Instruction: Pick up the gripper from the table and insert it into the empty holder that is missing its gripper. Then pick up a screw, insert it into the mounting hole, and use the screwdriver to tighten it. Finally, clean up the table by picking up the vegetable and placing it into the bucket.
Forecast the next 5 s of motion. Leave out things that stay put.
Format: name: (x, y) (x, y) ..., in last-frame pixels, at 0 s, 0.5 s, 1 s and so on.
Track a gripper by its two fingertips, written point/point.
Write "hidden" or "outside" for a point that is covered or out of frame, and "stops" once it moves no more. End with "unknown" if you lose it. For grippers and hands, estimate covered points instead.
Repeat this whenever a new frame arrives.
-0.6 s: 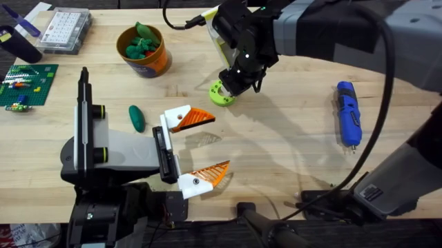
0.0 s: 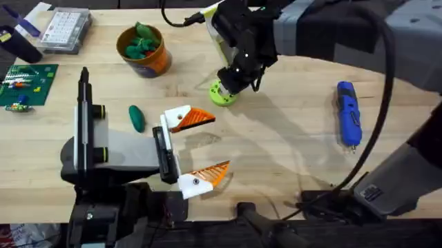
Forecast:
right gripper: (220, 89)/(225, 94) (220, 94)/(224, 99) (219, 99)/(224, 104) (222, 106)/(226, 110) (225, 112)/(229, 116) (219, 106)/(223, 110) (220, 103)/(224, 106) (221, 99)/(225, 103) stops

